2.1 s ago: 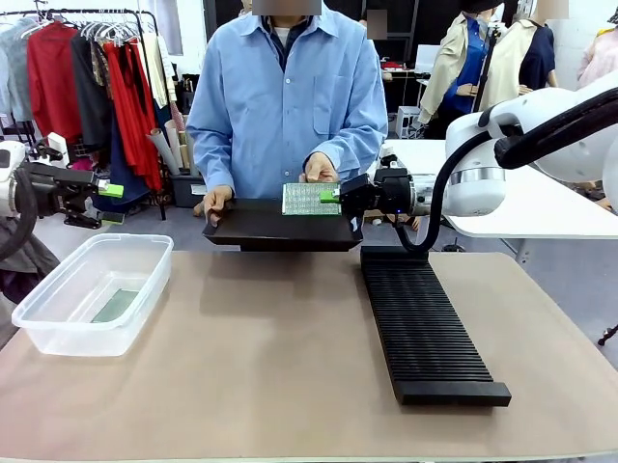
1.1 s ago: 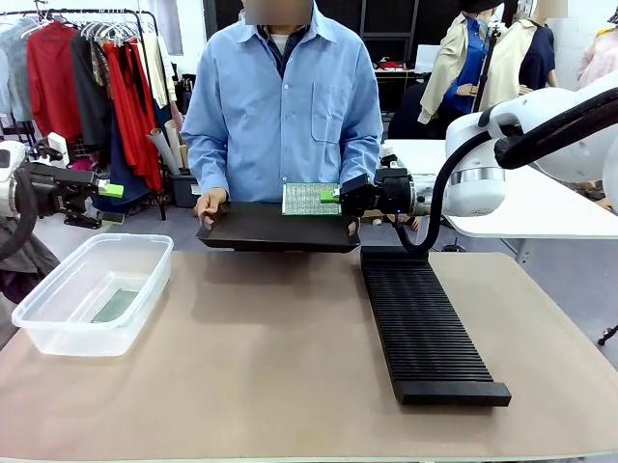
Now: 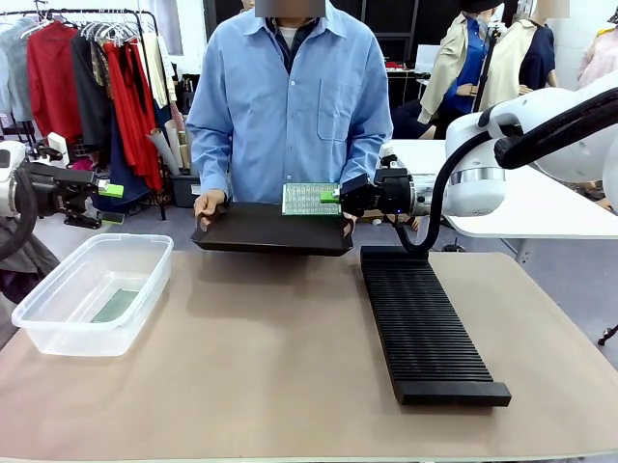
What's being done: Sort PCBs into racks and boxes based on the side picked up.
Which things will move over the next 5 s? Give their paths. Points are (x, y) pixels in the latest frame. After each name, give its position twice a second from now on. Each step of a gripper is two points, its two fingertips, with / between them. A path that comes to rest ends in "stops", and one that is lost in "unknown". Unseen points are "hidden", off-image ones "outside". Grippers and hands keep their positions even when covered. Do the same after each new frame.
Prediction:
green circuit board: (311, 199) (313, 202) (349, 212) (385, 223) (414, 239) (416, 258) (416, 268) (415, 274) (415, 277) (414, 281) (413, 285)
robot's right gripper: (320, 198)/(320, 197) (322, 200)/(322, 200) (355, 210)/(355, 210) (392, 221)/(392, 220) (421, 237)/(421, 237) (424, 256)/(425, 256) (424, 267)/(425, 267) (423, 272)/(424, 272) (422, 275)/(422, 275) (422, 281)/(422, 281) (420, 283)/(420, 283)

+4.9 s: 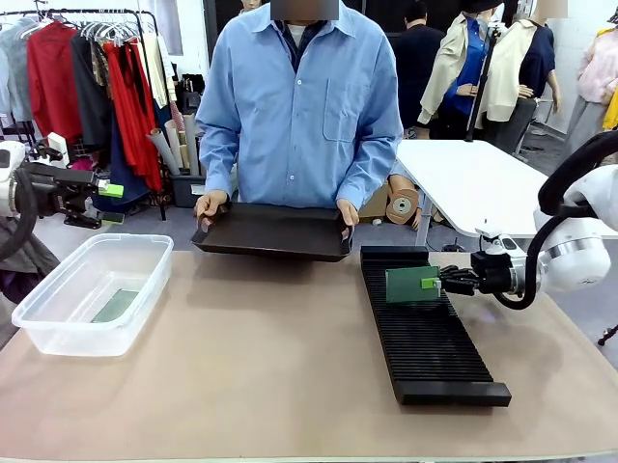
robot's right gripper: (420, 283)/(421, 283) (420, 283)/(420, 284) (419, 284)/(420, 284) (419, 284)/(420, 284) (419, 284)/(420, 284) (420, 284)/(420, 285) (420, 285)/(420, 285) (420, 286)/(420, 286) (421, 285)/(422, 286) (423, 281)/(429, 288) (427, 276)/(439, 288)

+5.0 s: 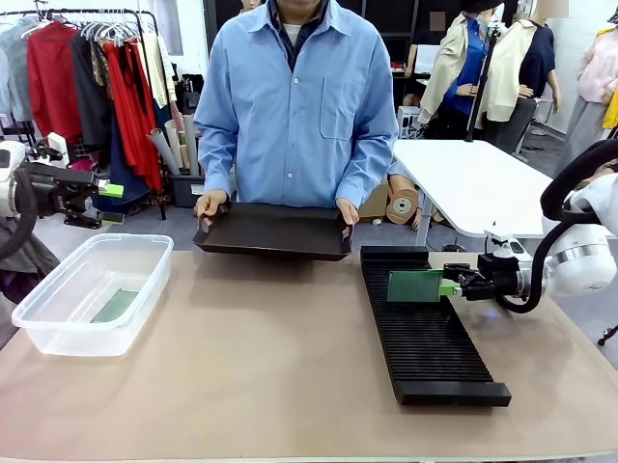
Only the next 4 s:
robot's right gripper: (427, 276)/(439, 288) (427, 275)/(440, 288) (428, 275)/(440, 288) (428, 275)/(440, 288) (429, 266)/(442, 279) (439, 241)/(453, 251) (441, 242)/(460, 238) (449, 233)/(469, 204) (450, 232)/(469, 199)

